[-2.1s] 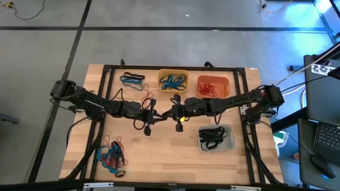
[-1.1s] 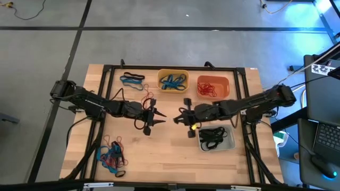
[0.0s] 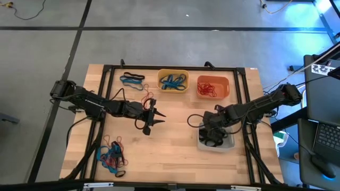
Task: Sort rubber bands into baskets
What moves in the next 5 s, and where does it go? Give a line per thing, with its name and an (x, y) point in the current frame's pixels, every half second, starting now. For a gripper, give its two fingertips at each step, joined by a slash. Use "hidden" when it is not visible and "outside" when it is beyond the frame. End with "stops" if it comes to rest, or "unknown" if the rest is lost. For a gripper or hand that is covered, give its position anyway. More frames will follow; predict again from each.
blue rubber band: (131, 80) (131, 80) (131, 80) (131, 80) (131, 80) (131, 80) (131, 80) (131, 80) (131, 81) hidden (149, 99)
robot's left gripper: (166, 117)/(165, 121) (166, 117)/(165, 121) (166, 117)/(165, 121) (166, 117)/(165, 121) (161, 104)/(162, 108) (150, 90)/(151, 93) (139, 88)/(142, 90) (141, 88)/(143, 91) (144, 92)/(144, 92) (148, 92)/(148, 93) (153, 97)/(154, 97)
robot's right gripper: (209, 126)/(210, 124) (209, 132)/(210, 124) (198, 125)/(200, 116) (196, 132)/(196, 124) (191, 131)/(191, 122) (183, 124)/(183, 115) (181, 124)/(182, 115) (181, 124)/(182, 115) (181, 122)/(182, 113) (180, 118)/(182, 107) (173, 110)/(175, 98)

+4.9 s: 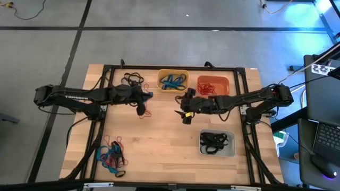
blue rubber band: (148, 97) (155, 108) (161, 105) (161, 107) (163, 105) (168, 91) (172, 82) (175, 83) stops
robot's left gripper: (152, 96)/(152, 96) (158, 103)/(158, 104) (164, 104)/(164, 105) (164, 104)/(164, 105) (163, 103)/(163, 108) (151, 97)/(153, 102) (151, 94)/(152, 99) (151, 94)/(152, 99) (151, 95)/(153, 99) (149, 93)/(151, 97) (144, 88)/(147, 91)
robot's right gripper: (175, 111)/(177, 99) (163, 109)/(164, 97) (158, 111)/(159, 100) (159, 107)/(159, 106) (160, 107)/(160, 106) (168, 87)/(169, 87) (177, 71)/(177, 71) (177, 78)/(180, 74) (179, 80)/(182, 76) (176, 81)/(179, 77) (177, 81)/(179, 77)

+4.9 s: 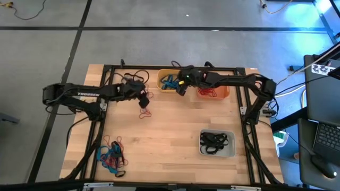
blue rubber band: (131, 83) hidden hidden hidden hidden (148, 92) (155, 103) (161, 105) (167, 106) (170, 105) (171, 106)
robot's left gripper: (145, 90)/(148, 93) (139, 86)/(143, 89) (139, 87)/(142, 90) (141, 90)/(142, 90) (143, 90)/(143, 90) (151, 94)/(151, 94) (157, 105)/(157, 105) (163, 107)/(163, 107) (168, 108)/(168, 108) (172, 107)/(172, 108) (172, 107)/(172, 107)
robot's right gripper: (177, 82)/(180, 78) (175, 83)/(177, 79) (175, 83)/(177, 78) (178, 82)/(180, 78) (181, 87)/(183, 82) (185, 88)/(188, 83) (188, 97)/(190, 92) (183, 106)/(184, 101) (172, 111)/(175, 100) (164, 114)/(166, 102) (163, 110)/(164, 105)

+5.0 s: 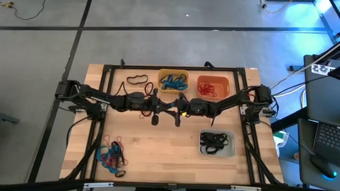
blue rubber band: (171, 106) (168, 109) (172, 102) (180, 81) (177, 74) (177, 76) (173, 81) stops
robot's left gripper: (172, 107)/(172, 107) (172, 106)/(172, 109) (162, 103)/(163, 109) (158, 101)/(159, 107) (160, 100)/(161, 105) (160, 100)/(161, 105) (160, 100)/(161, 105) (160, 99)/(161, 104) (153, 90)/(156, 94) (142, 79)/(146, 82) (138, 79)/(142, 82)
robot's right gripper: (163, 110)/(164, 105) (163, 109)/(164, 108) (167, 100)/(168, 100) (175, 79)/(175, 78) (174, 71)/(175, 71) (175, 75)/(176, 74) (174, 79)/(176, 76) (174, 80)/(178, 75) (175, 102)/(176, 95) (176, 115)/(177, 108) (175, 115)/(176, 108)

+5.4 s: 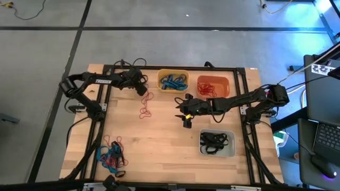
black rubber band: (137, 80) (137, 80) (141, 82) (147, 90) (154, 99) (159, 104) (163, 107) (164, 109) (168, 111) (182, 120) (199, 131)
robot's left gripper: (138, 82)/(142, 86) (141, 86)/(141, 87) (146, 86)/(146, 87) (149, 91)/(149, 92) (156, 99)/(156, 100) (163, 103)/(163, 103) (167, 103)/(167, 103) (167, 103)/(167, 103) (167, 102)/(167, 106) (163, 103)/(163, 109) (163, 104)/(163, 110)
robot's right gripper: (175, 115)/(176, 108) (176, 116)/(176, 109) (175, 118)/(176, 110) (172, 114)/(174, 102) (166, 109)/(169, 96) (161, 108)/(164, 96) (161, 113)/(162, 101) (161, 108)/(161, 108) (162, 109)/(162, 109) (177, 115)/(177, 114) (199, 132)/(199, 131)

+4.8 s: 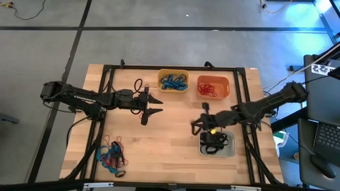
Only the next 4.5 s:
black rubber band: (196, 128) (203, 135) (211, 142) (217, 148) stops
red rubber band: (145, 110) (145, 110) (145, 110) (145, 110) (145, 110) (145, 110) (145, 110) (145, 110) (146, 112) (152, 118)
robot's left gripper: (163, 104)/(163, 110) (163, 104)/(163, 110) (162, 105)/(162, 111) (162, 105)/(162, 111) (156, 106)/(156, 111) (148, 107)/(150, 112) (144, 113)/(145, 118) (145, 116)/(145, 118) (148, 120)/(148, 120) (154, 121)/(154, 121)
robot's right gripper: (191, 124)/(191, 124) (208, 134)/(208, 133) (213, 138)/(213, 136) (212, 143)/(214, 137) (189, 124)/(189, 116) (177, 122)/(177, 114) (174, 124)/(174, 116) stops

